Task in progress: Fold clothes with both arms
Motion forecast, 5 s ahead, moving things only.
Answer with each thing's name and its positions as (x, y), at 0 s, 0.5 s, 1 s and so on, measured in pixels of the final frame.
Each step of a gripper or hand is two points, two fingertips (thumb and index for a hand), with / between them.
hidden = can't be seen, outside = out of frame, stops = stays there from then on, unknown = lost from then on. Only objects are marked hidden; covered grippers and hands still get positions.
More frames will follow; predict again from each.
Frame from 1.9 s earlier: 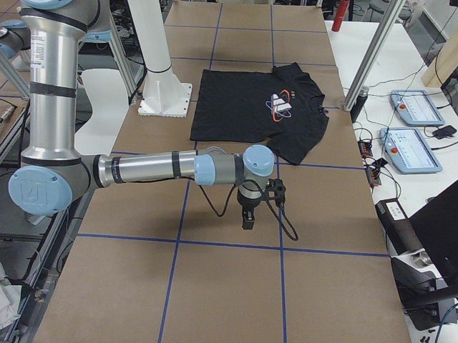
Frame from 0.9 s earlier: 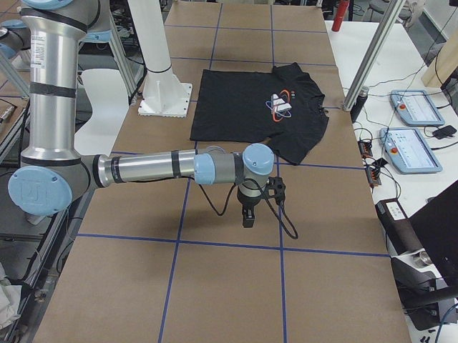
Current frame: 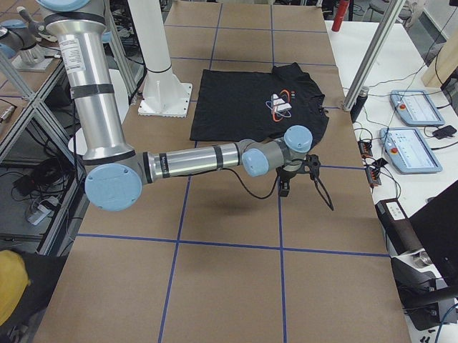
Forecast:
green-handled reacher stick: hidden hidden hidden (64, 219) (70, 190) (77, 161) (83, 149) (87, 142) (87, 136) (88, 130) (54, 65)
hand on the left: outside outside outside outside outside (79, 131)/(77, 138) (83, 124)/(81, 132) (86, 115)/(84, 123) (85, 108)/(83, 115) (84, 100)/(83, 107) (77, 78)/(76, 84)
hand on the right: outside outside outside (55, 197)/(59, 204) (65, 173)/(67, 180) (76, 149)/(75, 156) (81, 141)/(81, 149) (85, 140)/(86, 148) (88, 142)/(90, 149) stops
robot's right gripper: (281, 173)/(281, 193) (299, 153)/(296, 171) (303, 151)/(301, 168) (303, 152)/(301, 166) (297, 153)/(296, 167) (296, 158)/(295, 168) (297, 162)/(297, 163) (298, 145)/(298, 145) (296, 117)/(296, 117) (293, 112)/(293, 112) (292, 105)/(291, 112)

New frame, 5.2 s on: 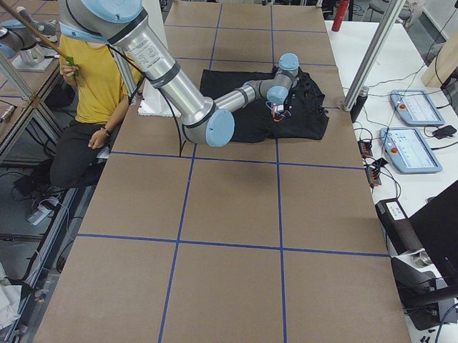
green-handled reacher stick: (37, 33) (50, 23) hidden hidden (14, 8) (13, 12) (12, 19) (12, 19) (17, 6) hidden hidden
hand on the left: (74, 67)/(73, 73) (65, 52)/(65, 58) outside outside (56, 19)/(52, 20) (53, 21)/(48, 23) (48, 25)/(43, 28) (48, 26)/(42, 29) (56, 21)/(52, 23) outside outside
hand on the right: (89, 143)/(92, 148) (87, 141)/(89, 146) (85, 143)/(88, 149) (84, 149)/(87, 155) (84, 150)/(87, 156) (84, 149)/(87, 154) (85, 149)/(88, 154) (84, 148)/(87, 154) (80, 146)/(84, 151) (80, 146)/(84, 151) (79, 141)/(82, 147)
robot's left gripper: (268, 3)/(263, 6) (288, 29)/(283, 33) (298, 53)/(293, 58) (297, 58)/(292, 63) (297, 61)/(293, 65) (296, 63)/(293, 67) (295, 65)/(294, 65) (293, 59)/(292, 59) (288, 54)/(288, 54) (290, 58)/(290, 58) (289, 73)/(289, 73)
robot's right gripper: (289, 97)/(287, 110) (275, 102)/(271, 117) (270, 104)/(267, 120) (270, 106)/(266, 121) (270, 107)/(266, 123) (270, 107)/(267, 123) (270, 106)/(267, 122) (270, 105)/(267, 120) (269, 105)/(266, 121) (268, 106)/(265, 122) (267, 110)/(263, 126)

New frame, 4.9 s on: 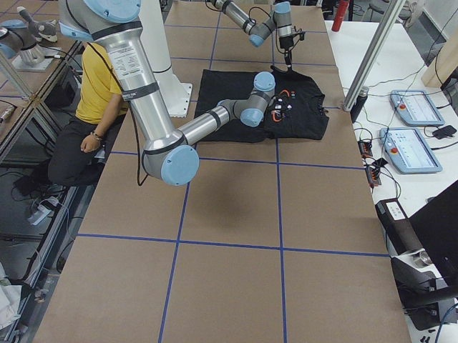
pink plush toy: hidden hidden hidden (42, 37) (40, 40) (36, 46) (38, 60) (46, 83) (52, 105) (49, 113) (47, 115)
green-handled reacher stick: hidden hidden hidden hidden hidden hidden hidden hidden (47, 112) (53, 119) (54, 122)
hand on the right: (82, 146)/(84, 152) (58, 94)/(56, 98) (48, 67)/(42, 70) (50, 62)/(40, 63) (50, 61)/(37, 62) (46, 64)/(32, 65) (48, 73)/(36, 74) (57, 86)/(49, 89) (64, 98)/(60, 103) (63, 106)/(58, 109) (63, 109)/(57, 112)
robot's left gripper: (289, 72)/(289, 72) (291, 79)/(291, 79) (291, 77)/(291, 79) (284, 68)/(282, 71) (273, 59)/(272, 59) (268, 55)/(268, 55) stops
robot's right gripper: (267, 110)/(263, 126) (266, 111)/(263, 127) (266, 111)/(263, 127) (263, 113)/(257, 129) (236, 122)/(225, 134) (215, 126)/(202, 136) (206, 129)/(194, 138) (201, 131)/(189, 140) (198, 134)/(188, 141) (195, 136)/(188, 141) (193, 136)/(187, 141)

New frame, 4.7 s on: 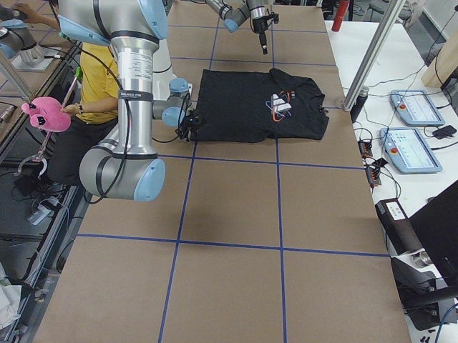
pink plush toy: (48, 115) (46, 115) (45, 114) (45, 114) (67, 118) (90, 121) (90, 113) (83, 102) (80, 99) stops
green-handled reacher stick: (54, 121) (54, 122) (54, 123) (56, 125) (70, 128) (84, 131) (89, 136) (92, 141) stops
hand on the left: (18, 14)/(11, 8) (27, 16)/(21, 11) (37, 18)/(31, 14) (47, 26)/(42, 22) (65, 79)/(62, 80) (83, 132)/(82, 138) (80, 128)/(82, 136) (70, 107)/(75, 116) (65, 100)/(71, 109) (62, 98)/(67, 108) (63, 94)/(68, 105)
hand on the right: (63, 108)/(57, 111) (63, 109)/(57, 113) (63, 110)/(57, 114) (64, 112)/(58, 116) (81, 116)/(74, 121) (98, 120)/(91, 126) (100, 112)/(93, 120) (98, 100)/(91, 111) (97, 95)/(89, 108) (96, 94)/(87, 108) (94, 88)/(87, 102)
robot's left gripper: (265, 55)/(265, 54) (265, 55)/(265, 54) (264, 55)/(264, 54) (251, 56)/(254, 55) (224, 63)/(229, 64) (206, 69)/(212, 72) (199, 69)/(205, 74) (198, 69)/(204, 74) (199, 70)/(204, 74) stops
robot's right gripper: (195, 136)/(187, 141) (193, 136)/(187, 141) (190, 138)/(190, 138) (189, 132)/(189, 132) stops

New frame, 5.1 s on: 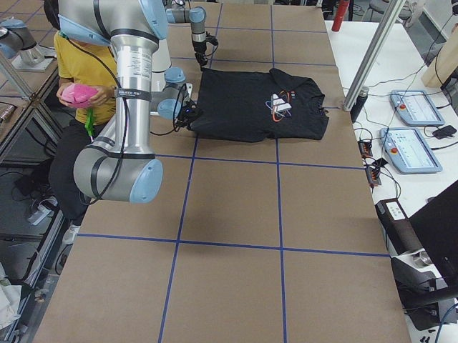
black printed T-shirt: (259, 106) (257, 105) (256, 104) (262, 104) (267, 104) (271, 105) (274, 106) (277, 106) stops
pink plush toy: (79, 95) (83, 94) (87, 93) (88, 89) (90, 85) (90, 86) (88, 94) (87, 98) (86, 100) (83, 104) (80, 108)
hand on the left: (63, 93)/(69, 104) (71, 83)/(76, 92) (76, 76)/(81, 82) (74, 76)/(79, 82) (72, 75)/(78, 83) (70, 77)/(76, 85) (68, 83)/(74, 91) (68, 86)/(74, 94) (69, 87)/(75, 95) stops
hand on the right: (94, 87)/(87, 101) (97, 88)/(88, 104) (99, 90)/(89, 106) (99, 90)/(88, 102) (99, 91)/(87, 97) (97, 90)/(85, 94) (90, 88)/(81, 94) (89, 86)/(82, 93) (89, 85)/(83, 93) (87, 86)/(80, 92) (84, 87)/(77, 92)
robot's left gripper: (202, 70)/(202, 70) (201, 64)/(201, 64) (198, 55)/(198, 55) (205, 45)/(205, 45) (234, 45)/(234, 45) (257, 43)/(257, 43) (267, 40)/(267, 40) (282, 46)/(282, 46) (290, 54)/(291, 54) (294, 56)/(294, 56) (298, 59)/(298, 59)
robot's right gripper: (188, 129)/(188, 129) (188, 127)/(188, 127) (181, 120)/(181, 121) (186, 116)/(186, 116) (220, 112)/(219, 112) (250, 108)/(250, 109) (264, 115)/(264, 115) (276, 120)/(276, 120) (288, 128)/(288, 128) (296, 128)/(296, 128) (304, 130)/(302, 132)

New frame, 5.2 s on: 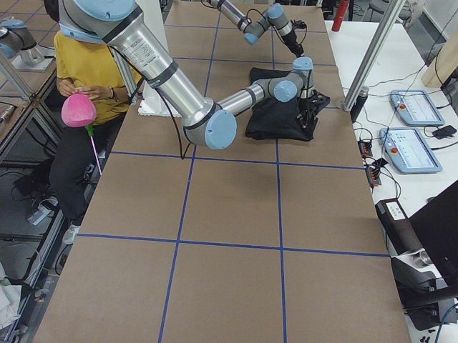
black printed T-shirt: (281, 105) (281, 105) (281, 105) (281, 105) (281, 105) (281, 105) (281, 105) (280, 106) (273, 108) (256, 112) (241, 116)
pink plush toy: (79, 110) (78, 108) (72, 101) (69, 96) (69, 96) (66, 95) (70, 99) (76, 103) stops
hand on the left: (72, 86)/(76, 92) (66, 85)/(70, 92) (63, 77)/(67, 84) (62, 72)/(67, 78) (59, 74)/(63, 79) (46, 87)/(42, 93) (49, 93)/(46, 100) (58, 95)/(58, 105) (63, 95)/(65, 106) (64, 93)/(66, 102) (65, 90)/(67, 99)
hand on the right: (83, 88)/(76, 91) (86, 92)/(80, 98) (82, 91)/(78, 97) (80, 88)/(75, 94) (79, 91)/(76, 99) (86, 90)/(81, 105) (88, 90)/(85, 106) (90, 90)/(88, 107) (90, 90)/(90, 105) (88, 88)/(88, 101) (86, 87)/(87, 98)
robot's left gripper: (299, 59)/(301, 60) (298, 56)/(305, 57) (298, 54)/(305, 55) (298, 53)/(305, 54) (298, 53)/(305, 54) (298, 53)/(304, 54) (296, 53)/(303, 55) (296, 53)/(303, 55) (296, 52)/(302, 53) (288, 49)/(293, 49) (276, 55)/(282, 54)
robot's right gripper: (311, 126)/(305, 130) (306, 117)/(294, 128) (270, 123)/(258, 134) (258, 126)/(245, 137) (253, 126)/(241, 136) (250, 127)/(241, 135) (248, 131)/(248, 132) (250, 128)/(249, 128) (232, 123)/(231, 123) (193, 115)/(192, 115) (180, 110)/(172, 115)

